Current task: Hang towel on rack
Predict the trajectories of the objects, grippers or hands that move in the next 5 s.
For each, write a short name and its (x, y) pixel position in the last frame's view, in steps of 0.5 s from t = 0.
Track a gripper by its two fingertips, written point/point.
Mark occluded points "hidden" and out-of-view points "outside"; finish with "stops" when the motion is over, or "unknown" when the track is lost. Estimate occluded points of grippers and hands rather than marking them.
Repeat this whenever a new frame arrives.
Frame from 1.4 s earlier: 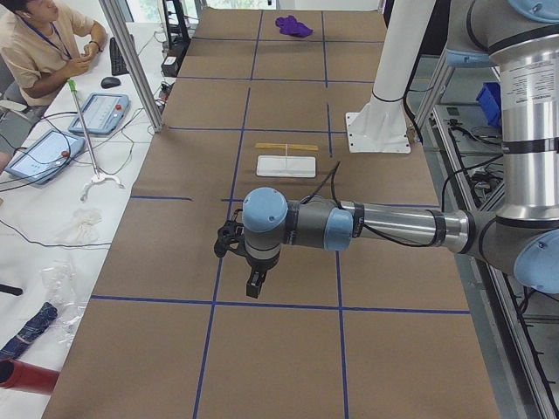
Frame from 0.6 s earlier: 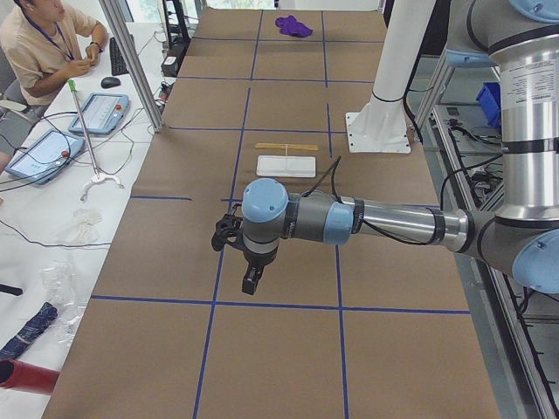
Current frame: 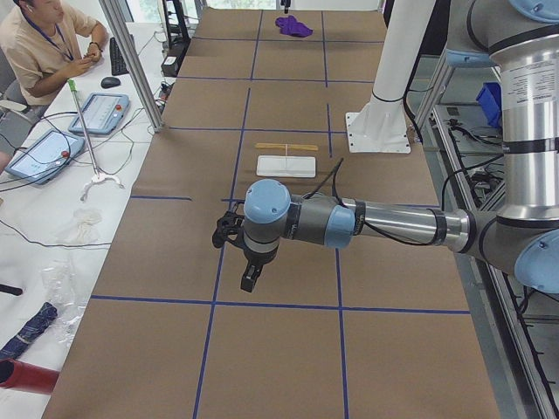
robot's right gripper: (286, 14)/(282, 6) (291, 29)/(290, 21) (295, 34)/(295, 26) (297, 36)/(296, 30) (296, 35)/(296, 34) (295, 34)/(295, 34) (295, 35)/(295, 31) (296, 37)/(295, 29) (298, 39)/(296, 31) (298, 38)/(298, 34) (298, 32)/(298, 31)

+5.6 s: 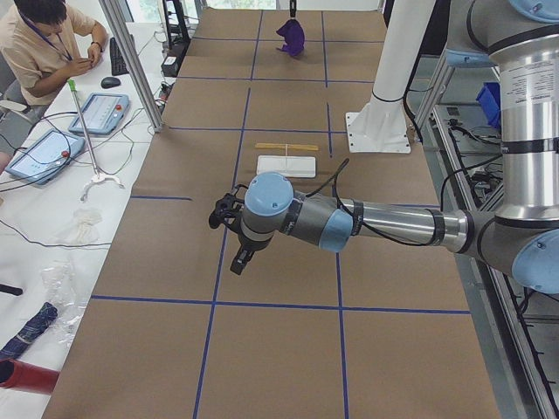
purple towel: (292, 38) (288, 57) (283, 76) (281, 85) (280, 88) (281, 90) (282, 92) (283, 96) (280, 106) (278, 117) (277, 128)
robot's left gripper: (239, 268)/(256, 241) (237, 228)/(247, 200) (249, 167)/(250, 141) (259, 128)/(254, 103) (273, 108)/(262, 88) (276, 95)/(264, 75) (275, 89)/(264, 70) (274, 88)/(266, 74) (271, 81)/(271, 81) (272, 83)/(272, 83) (281, 109)/(280, 109)
robot's right gripper: (293, 25)/(293, 25) (285, 35)/(285, 35) (285, 54)/(285, 54) (283, 62)/(283, 62) (280, 64)/(280, 64) (285, 68)/(285, 68) (287, 68)/(287, 68) (288, 67)/(288, 67) (288, 67)/(288, 67) (291, 63)/(290, 64) (293, 52)/(292, 53)

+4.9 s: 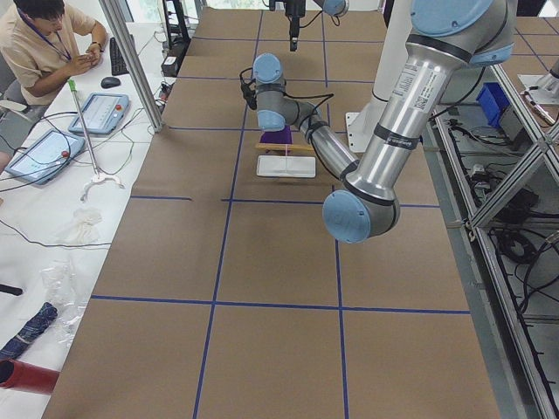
purple towel: (276, 124) (281, 140) (283, 149) (283, 154) stops
robot's left gripper: (278, 100)/(278, 99) (280, 132)/(280, 132) (276, 158)/(276, 157) (274, 178)/(269, 158) (263, 202)/(261, 176) (240, 246)/(248, 220) (229, 293)/(245, 267) (253, 324)/(265, 294) (271, 312)/(278, 281) (269, 302)/(275, 271) (269, 300)/(274, 268)
robot's right gripper: (294, 54)/(293, 55) (285, 49)/(287, 49) (275, 44)/(279, 42) (268, 41)/(273, 37) (270, 28)/(272, 21) (272, 16)/(271, 8) (278, 9)/(275, 1) (278, 7)/outside (279, 8)/(278, 0) stops

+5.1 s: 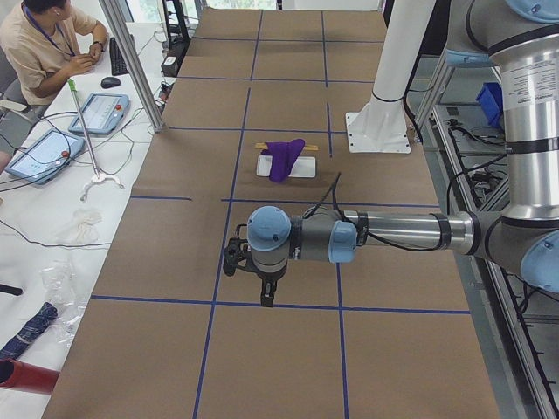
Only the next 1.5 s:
robot's left gripper: (269, 300)/(274, 268) (269, 301)/(274, 269) (260, 299)/(268, 268) (243, 294)/(251, 263)

